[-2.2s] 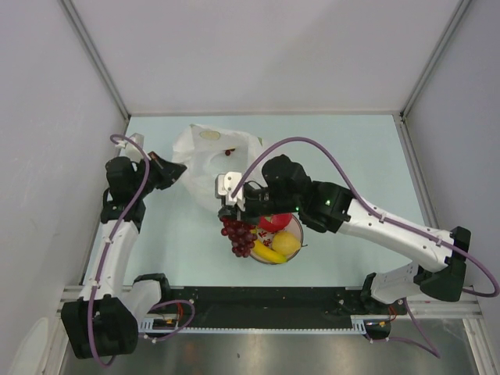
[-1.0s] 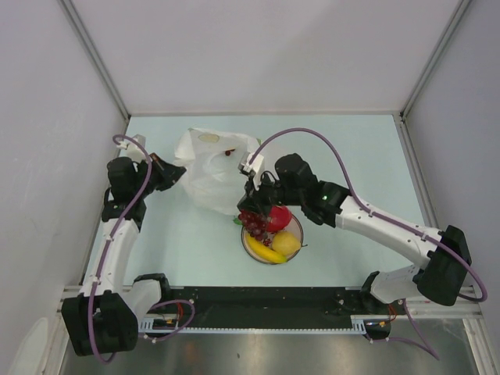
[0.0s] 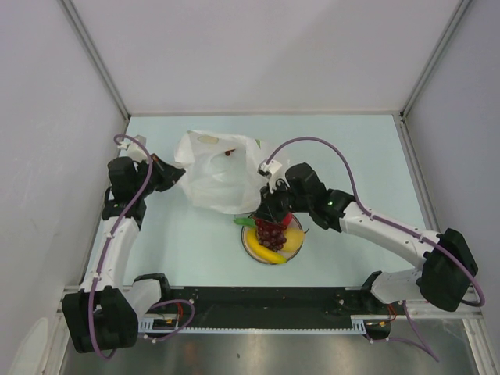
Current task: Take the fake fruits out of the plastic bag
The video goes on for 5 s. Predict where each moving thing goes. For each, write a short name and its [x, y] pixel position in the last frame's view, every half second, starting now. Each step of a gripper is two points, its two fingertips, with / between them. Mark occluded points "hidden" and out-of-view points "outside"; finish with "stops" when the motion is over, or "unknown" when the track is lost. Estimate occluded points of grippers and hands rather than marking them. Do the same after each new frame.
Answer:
white plastic bag: [226, 171] [227, 171] [227, 172] [225, 169] [225, 165] [224, 155] [227, 163] [224, 163] [220, 165] [214, 177] [212, 180]
large bunch of dark red grapes: [270, 234] [275, 234] [279, 232] stops
small cluster of dark red grapes: [229, 152] [229, 152] [229, 152] [229, 152] [227, 152] hidden hidden hidden [208, 162] hidden hidden
robot's left gripper: [183, 170]/[183, 170] [184, 171]/[184, 171] [184, 171]/[184, 171] [186, 166]/[186, 166] [185, 157]/[185, 157] [180, 167]/[180, 167] [188, 190]/[188, 190] [192, 201]/[192, 201] [189, 199]/[189, 199] [188, 211]/[188, 211] [192, 217]/[192, 217]
robot's right gripper: [254, 215]/[255, 214] [257, 215]/[266, 207] [261, 212]/[271, 204] [255, 191]/[262, 183] [223, 176]/[225, 174] [219, 162]/[226, 158] [210, 163]/[224, 156] [211, 154]/[223, 150] [214, 157]/[214, 157] [189, 178]/[199, 172] [187, 177]/[199, 172]

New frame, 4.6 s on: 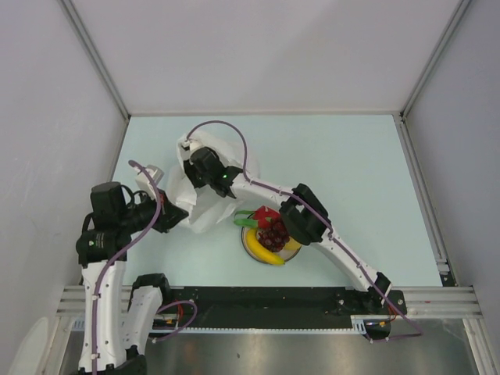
white plastic bag: [212, 180] [211, 179] [210, 175] [209, 168] [209, 169] [210, 169] [213, 167] [213, 167] [213, 165] [211, 155] [209, 146]
small cluster of dark red grapes: hidden hidden hidden [193, 162] [196, 190] hidden hidden hidden hidden hidden hidden
robot's left gripper: [188, 212]/[188, 212] [193, 219]/[193, 219] [185, 212]/[185, 212] [178, 198]/[178, 198] [177, 188]/[177, 188] [177, 181]/[177, 181] [180, 180]/[180, 180] [182, 181]/[182, 181] [182, 181]/[182, 181] [182, 181]/[182, 181] [185, 164]/[185, 164]
robot's right gripper: [187, 180]/[197, 174] [188, 174]/[193, 172] [188, 176]/[188, 176] [199, 165]/[199, 165] [199, 200]/[199, 200] [218, 221]/[218, 221] [254, 230]/[254, 230] [255, 230]/[255, 230] [258, 235]/[258, 235] [259, 240]/[256, 229] [247, 218]/[248, 195]

